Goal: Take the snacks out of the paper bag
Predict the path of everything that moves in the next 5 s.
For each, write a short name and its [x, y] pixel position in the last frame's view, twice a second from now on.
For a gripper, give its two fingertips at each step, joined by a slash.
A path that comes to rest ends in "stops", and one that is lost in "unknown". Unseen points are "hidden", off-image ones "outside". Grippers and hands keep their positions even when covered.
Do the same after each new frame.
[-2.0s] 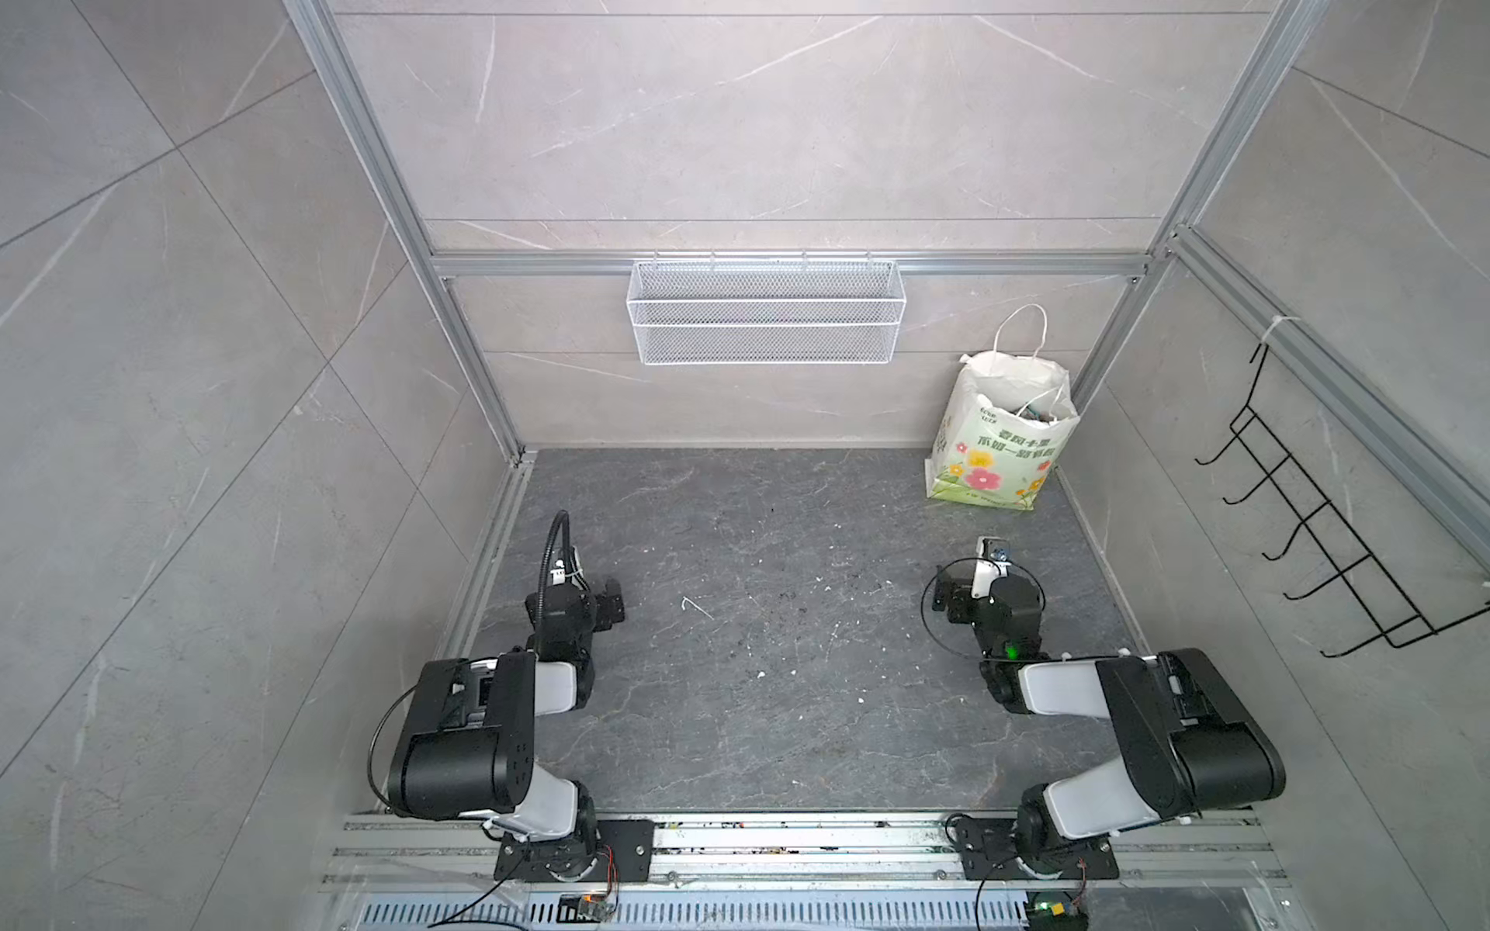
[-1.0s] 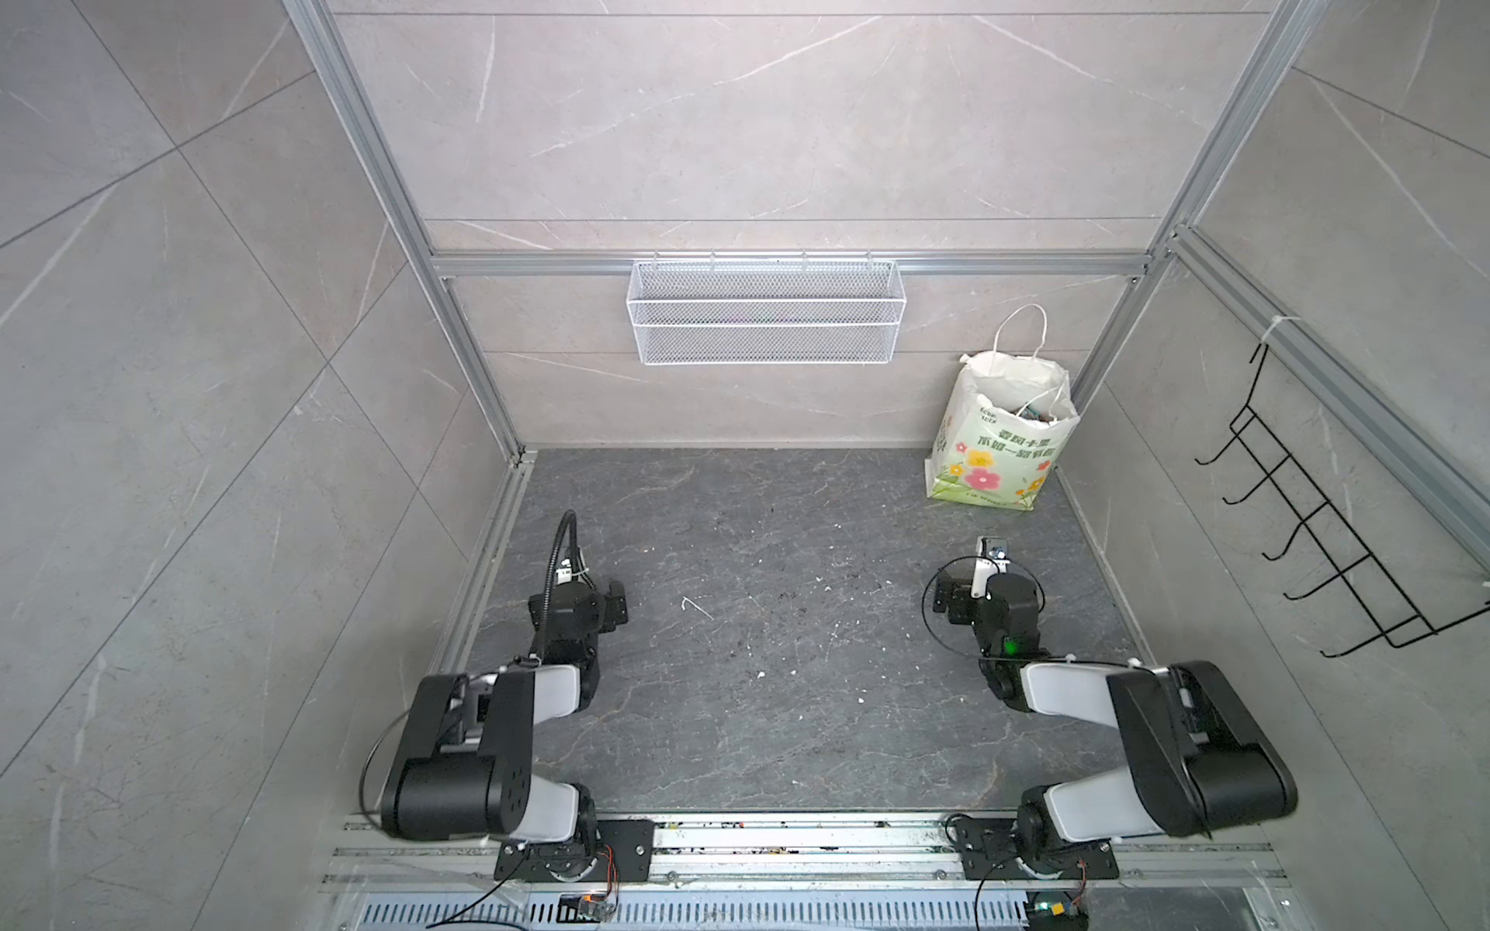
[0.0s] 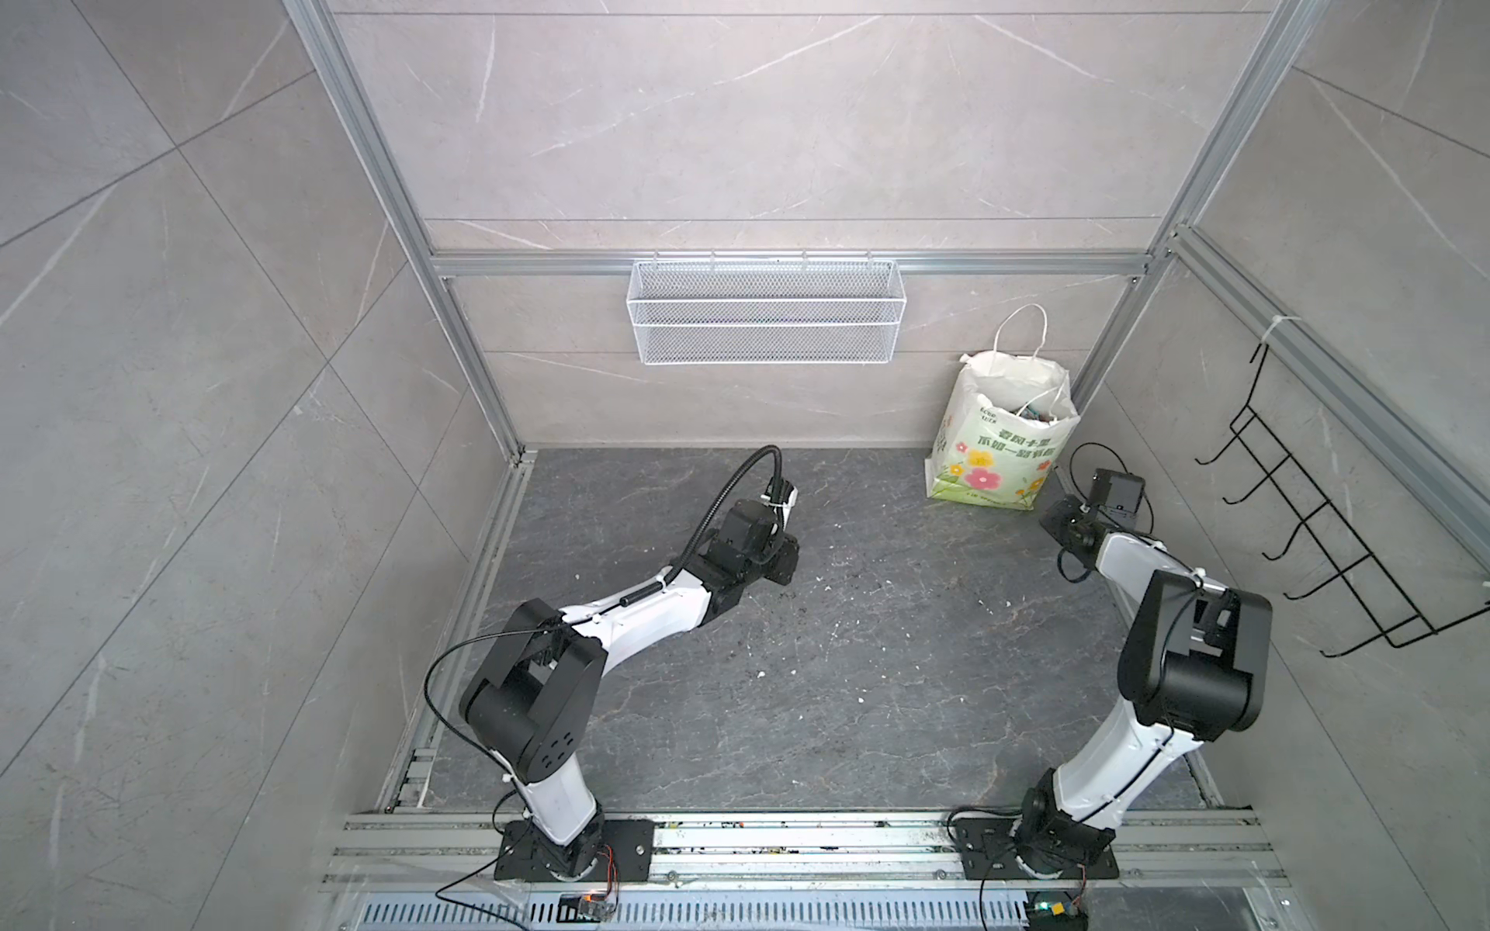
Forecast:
white floral paper bag: [999, 431] [999, 431] [997, 431] [996, 431] [980, 429] [933, 435] [887, 454] [836, 490] [804, 513] [792, 520] [779, 527]
teal snack packet: [1029, 417] [1029, 417] [1027, 417] [1027, 417] [1003, 413] [947, 417] [894, 434] [841, 472] [811, 499] [801, 508] [790, 517]
left gripper: [780, 552]/[791, 556] [762, 569]/[774, 574] [757, 570]/[769, 575] [765, 575]/[777, 579] [770, 568]/[781, 572] [755, 572]/[767, 577] [725, 579]/[737, 583] [713, 587]/[725, 592] [683, 575]/[697, 577] [675, 555]/[689, 558] [666, 536]/[680, 539]
right gripper: [1043, 517]/[1052, 507] [1058, 486]/[1065, 479] [1051, 467]/[1058, 460] [1046, 472]/[1053, 465] [1034, 463]/[1041, 456] [994, 456]/[999, 449] [950, 459]/[954, 452] [901, 483]/[904, 475] [872, 520]/[874, 511] [861, 531]/[863, 523] [851, 541]/[853, 534]

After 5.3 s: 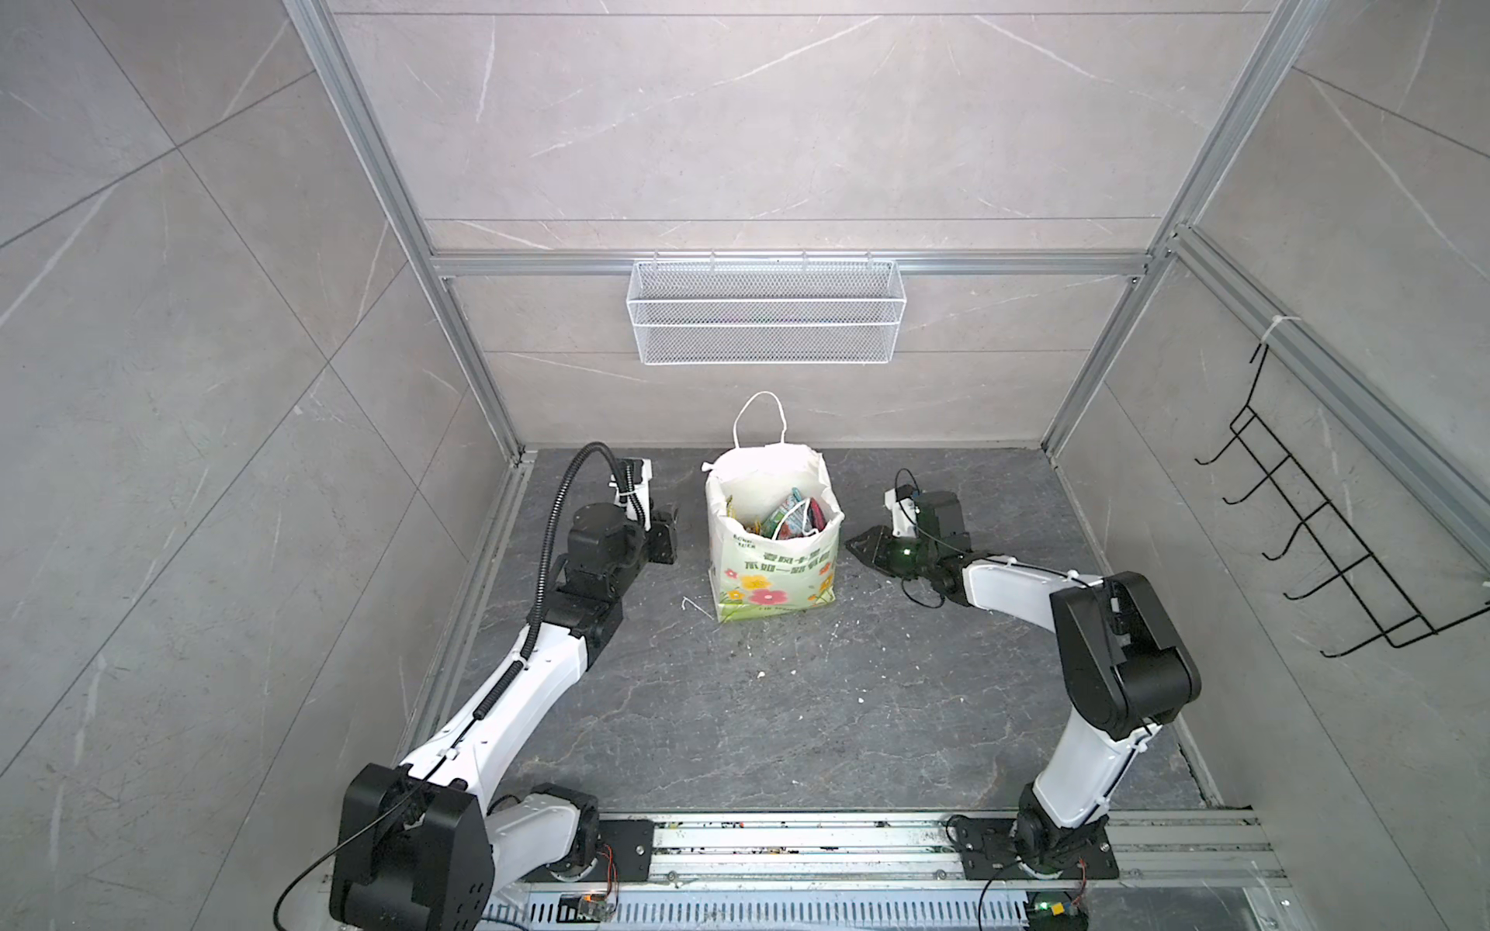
left gripper: [661, 526]/[675, 528] [674, 494]/[686, 499] [693, 463]/[700, 471] [709, 453]/[718, 457] [732, 465]/[743, 460] [742, 474]/[753, 467] [743, 478]/[754, 471] [738, 488]/[749, 482] [731, 501]/[741, 496] [733, 524]/[743, 519] [737, 535]/[747, 530]
right gripper: [845, 547]/[847, 540] [835, 560]/[837, 553] [826, 571]/[828, 564] [835, 563]/[837, 556] [852, 566]/[855, 561] [835, 606]/[837, 600] [804, 629]/[806, 622] [801, 601]/[804, 594] [808, 573]/[812, 566] [829, 566]/[833, 552] [809, 556]/[818, 542]

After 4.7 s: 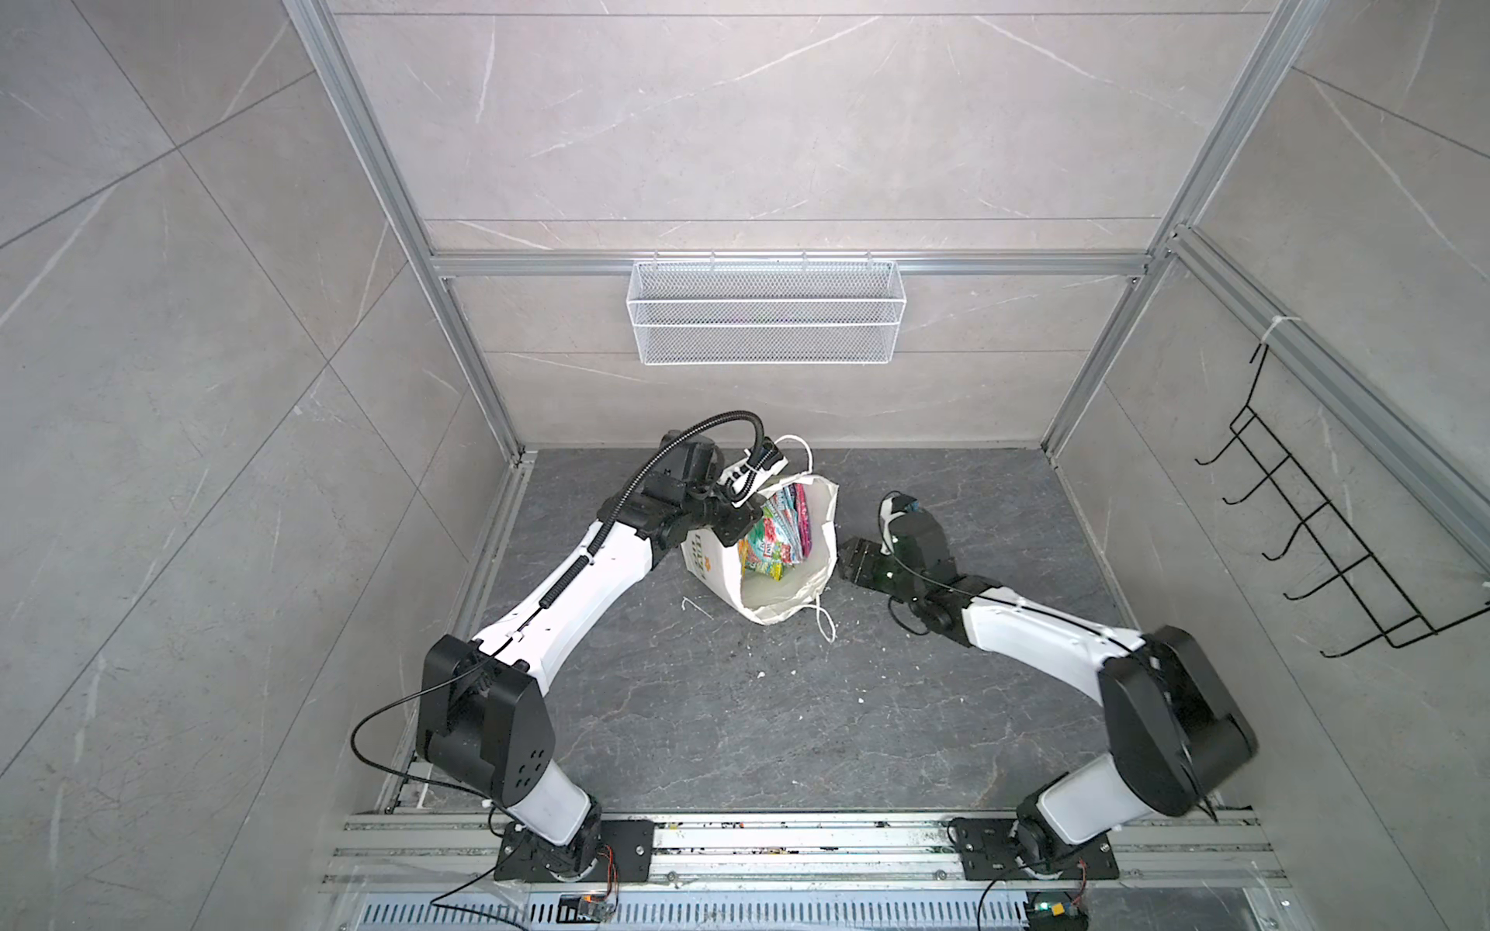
yellow snack packet: [747, 545] [750, 547] hidden hidden hidden hidden [768, 547] [790, 540] [826, 529] [886, 521] [935, 536]
right gripper: [838, 568]/[843, 549] [794, 549]/[805, 538] [763, 554]/[773, 538] [743, 552]/[752, 534] [748, 552]/[754, 541] [752, 547]/[756, 540] [770, 545]/[773, 538] [799, 536]/[801, 529] [842, 524]/[844, 517] [910, 509]/[913, 502] [957, 522]/[961, 515]

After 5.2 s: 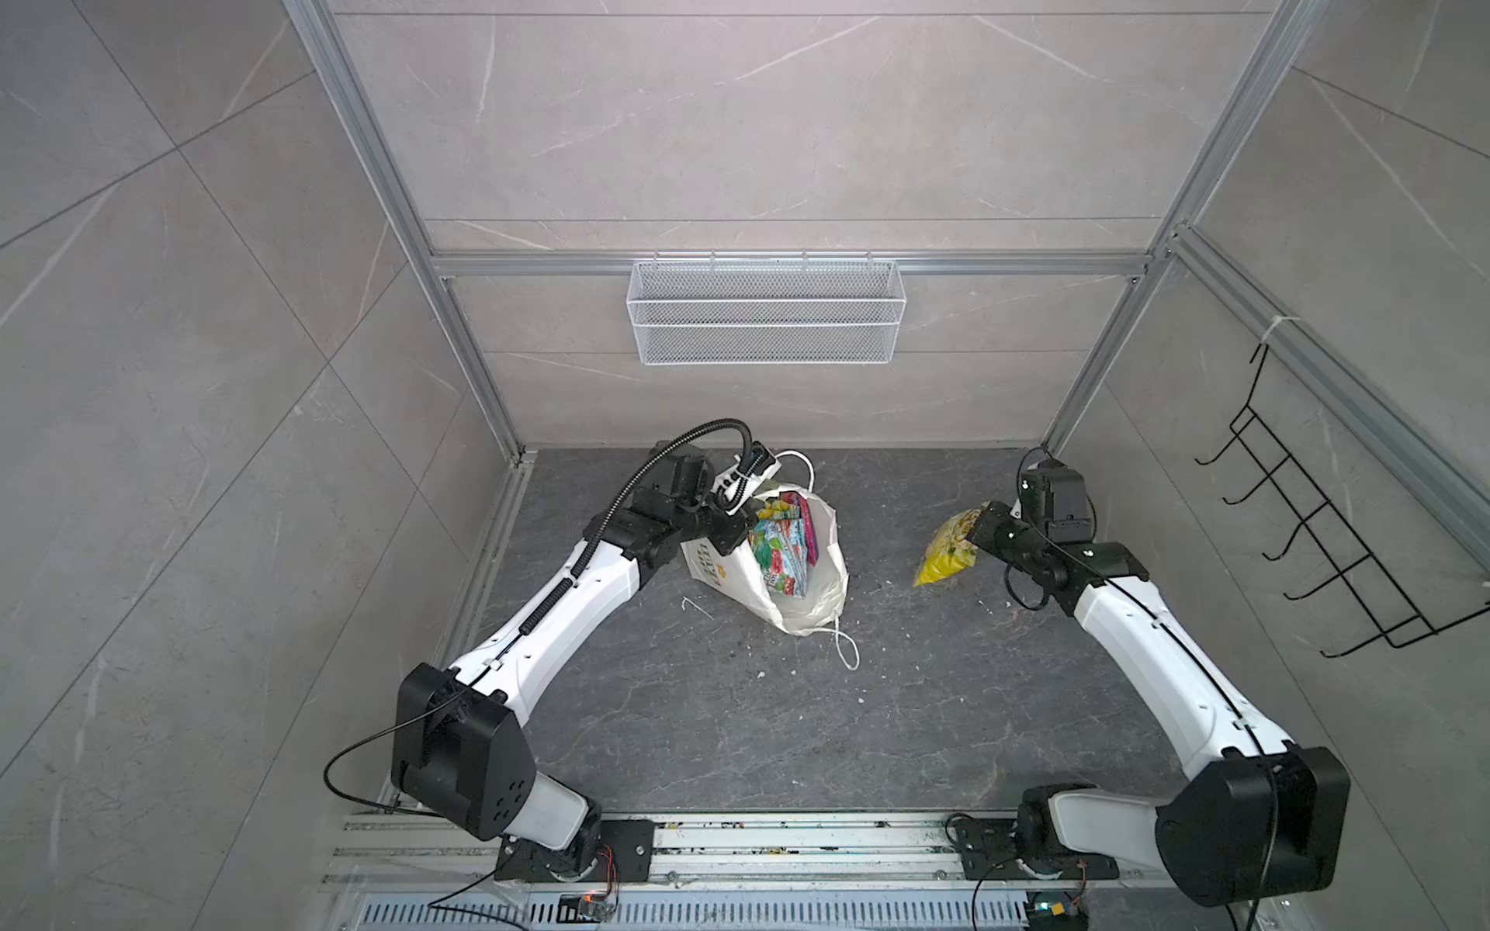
left gripper: [736, 547]/[745, 542] [737, 563]/[746, 558] stops
right gripper: [968, 535]/[973, 528] [965, 543]/[972, 540] [950, 527]/[957, 522] [959, 538]/[966, 531] [976, 580]/[984, 573] [964, 571]/[977, 561] [954, 557]/[968, 540] [921, 545]/[935, 536] [880, 536]/[897, 540] [882, 538]/[899, 542] [903, 538]/[919, 542]

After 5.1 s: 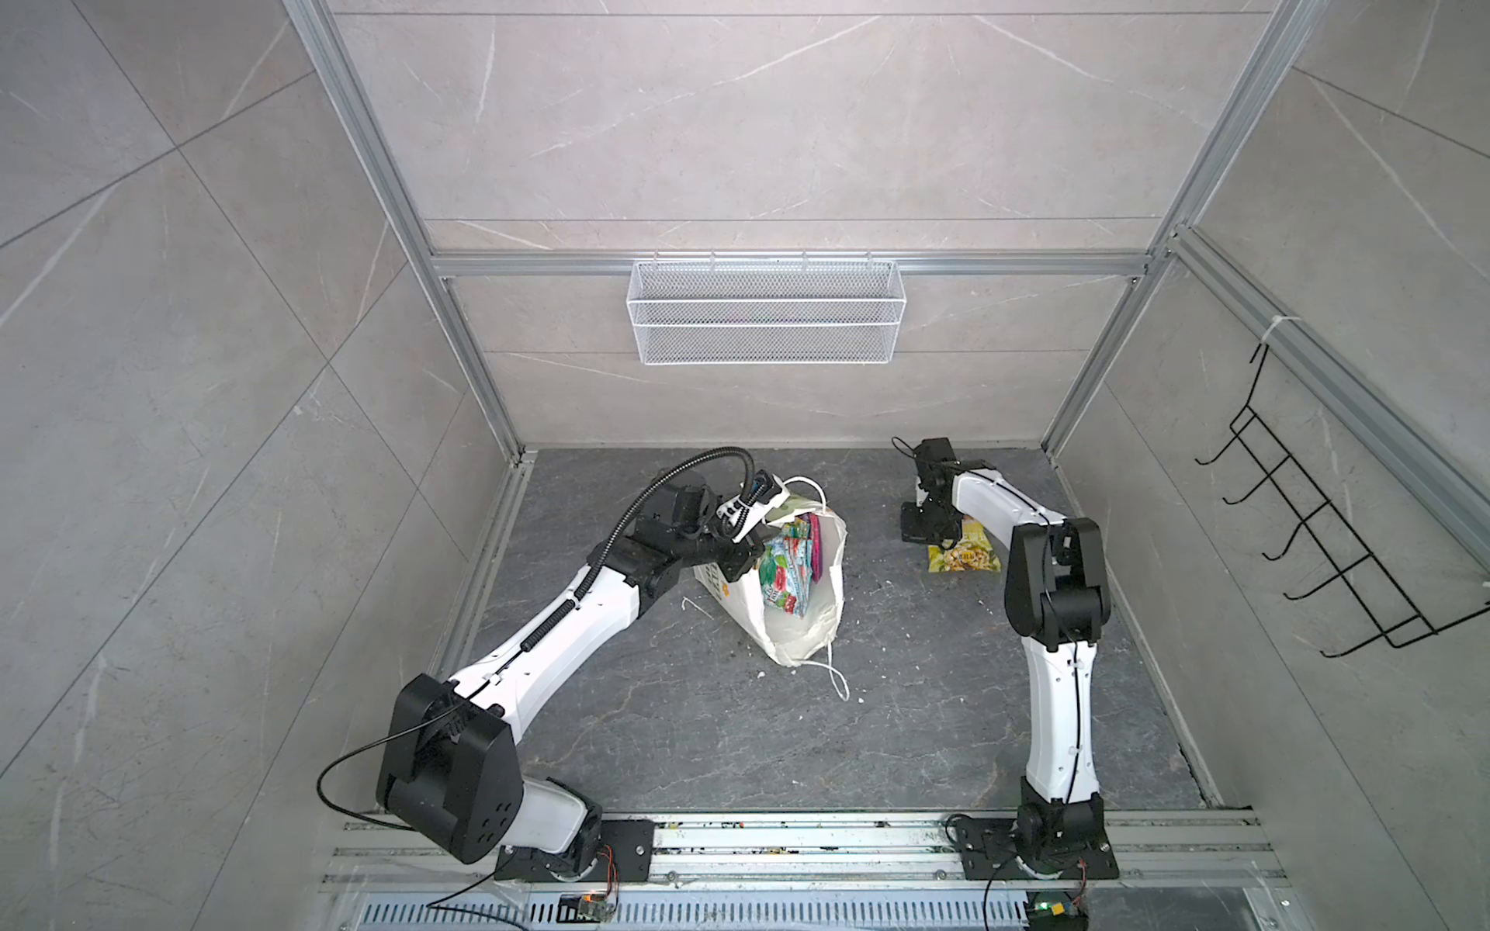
teal snack packet: [787, 568] [787, 568] [790, 568] [794, 568] [794, 563] [793, 560] [792, 557] [793, 556] [797, 554] [815, 559] [851, 573]
right gripper: [908, 538]/[924, 542] [931, 542]/[947, 547] [874, 567]/[889, 562] [812, 592]/[826, 578] [803, 587]/[817, 571] [799, 582]/[811, 568] [797, 579]/[806, 568] [797, 571]/[803, 564] [800, 563]/[804, 559] [816, 573]/[821, 569] [854, 592]/[859, 587]

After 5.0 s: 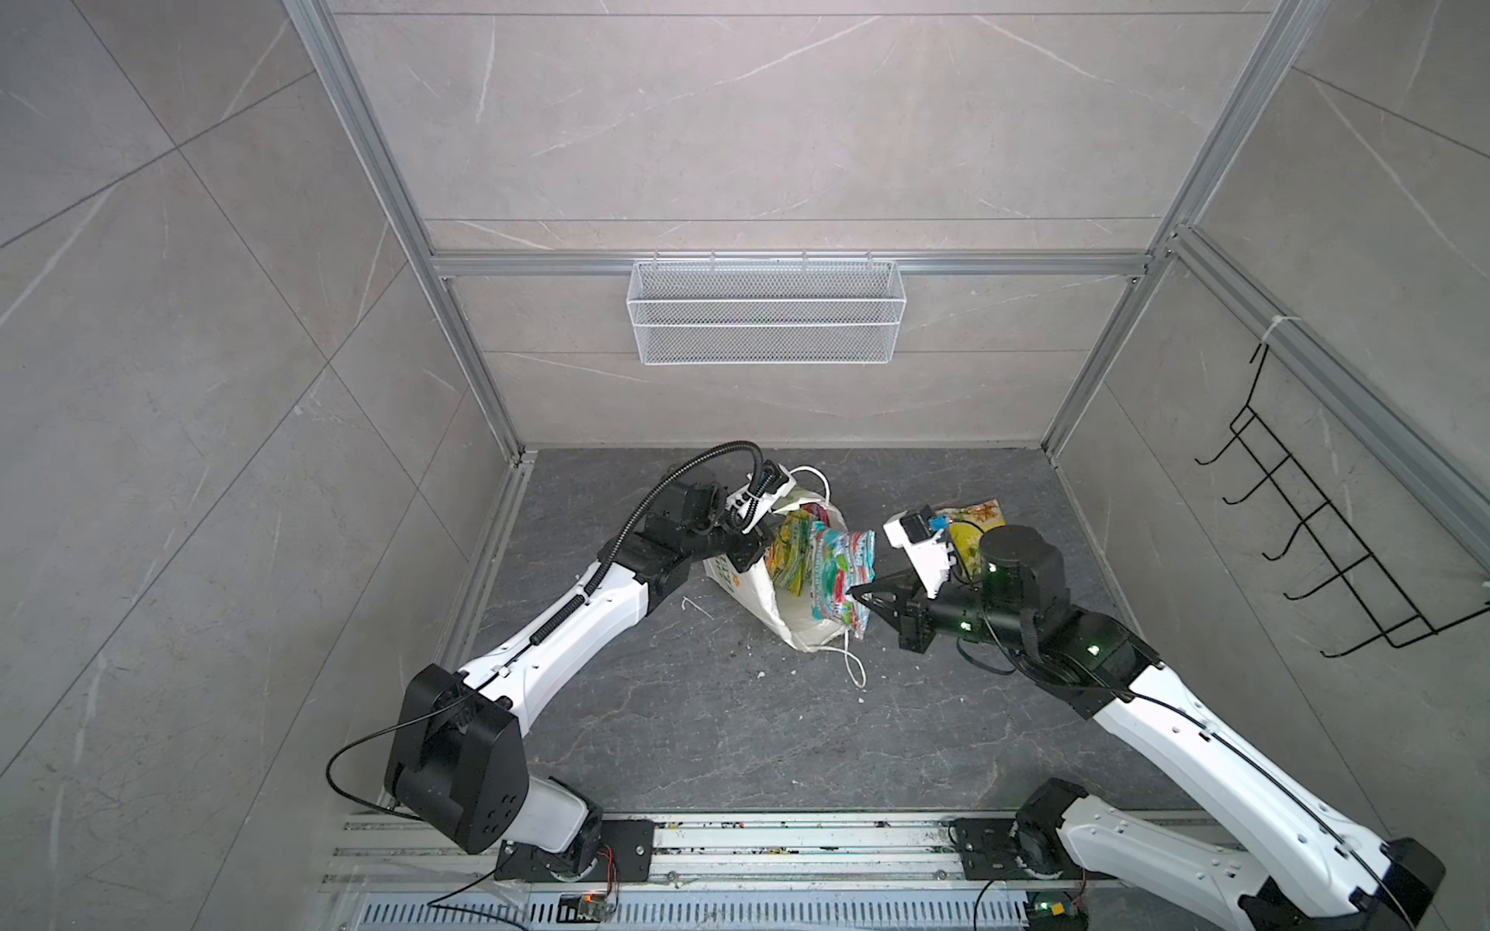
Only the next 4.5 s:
yellow snack packet: [983, 538] [983, 538] hidden hidden hidden [990, 540] [998, 541] [1009, 542] [1019, 542] [1022, 542]
teal snack packet: [843, 575] [957, 549] [944, 539] [928, 541] [925, 547] [926, 553] [932, 550] [939, 545] stops
right gripper: [847, 594]/[852, 589] [945, 570]/[950, 566] [930, 549]/[937, 542] [917, 538]/[924, 531] [919, 550]/[928, 544] [923, 565]/[934, 560] [926, 566]/[939, 560] [928, 563]/[943, 556] [932, 561]/[949, 554] [944, 561]/[961, 554]

